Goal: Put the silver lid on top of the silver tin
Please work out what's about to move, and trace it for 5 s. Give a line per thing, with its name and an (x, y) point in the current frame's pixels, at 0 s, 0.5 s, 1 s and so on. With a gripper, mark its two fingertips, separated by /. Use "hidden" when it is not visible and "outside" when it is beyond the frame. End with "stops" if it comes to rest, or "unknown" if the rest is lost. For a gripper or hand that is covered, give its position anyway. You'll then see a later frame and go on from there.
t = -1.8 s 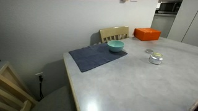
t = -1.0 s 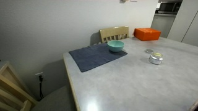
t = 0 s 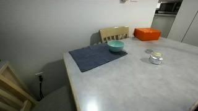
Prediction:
gripper: outside outside/(194, 14) (190, 28)/(181, 27) (184, 31)/(173, 29) (176, 40)/(164, 41) (174, 41)/(162, 42) (169, 45)/(157, 46) (160, 43)/(151, 42) (165, 43)/(156, 43) (162, 47)/(152, 48) (158, 49)/(149, 50)

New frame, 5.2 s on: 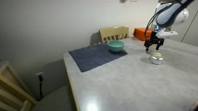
silver lid: (149, 51) (149, 51) (150, 51) (153, 52) (155, 46) (158, 45) (162, 50) (165, 54) (164, 55) (161, 54) (158, 54)
gripper: (157, 50)/(148, 51) (155, 51)/(146, 52) (154, 52)/(147, 53) (156, 51)/(150, 53) (159, 43)/(152, 46) (162, 43)/(155, 46) (168, 47)/(161, 51) (170, 52)/(164, 55) (167, 53)/(162, 57) (164, 51)/(159, 55) (161, 52)/(157, 55)

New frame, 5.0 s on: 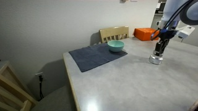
gripper: (161, 52)/(157, 55) (158, 51)/(155, 54) (160, 52)/(156, 55) (160, 52)/(156, 55) (161, 54)/(157, 57) (162, 54)/(158, 57) (162, 54)/(158, 57) (165, 56)/(159, 61) (166, 57)/(160, 62) (166, 52)/(160, 57) (169, 46)/(164, 52)

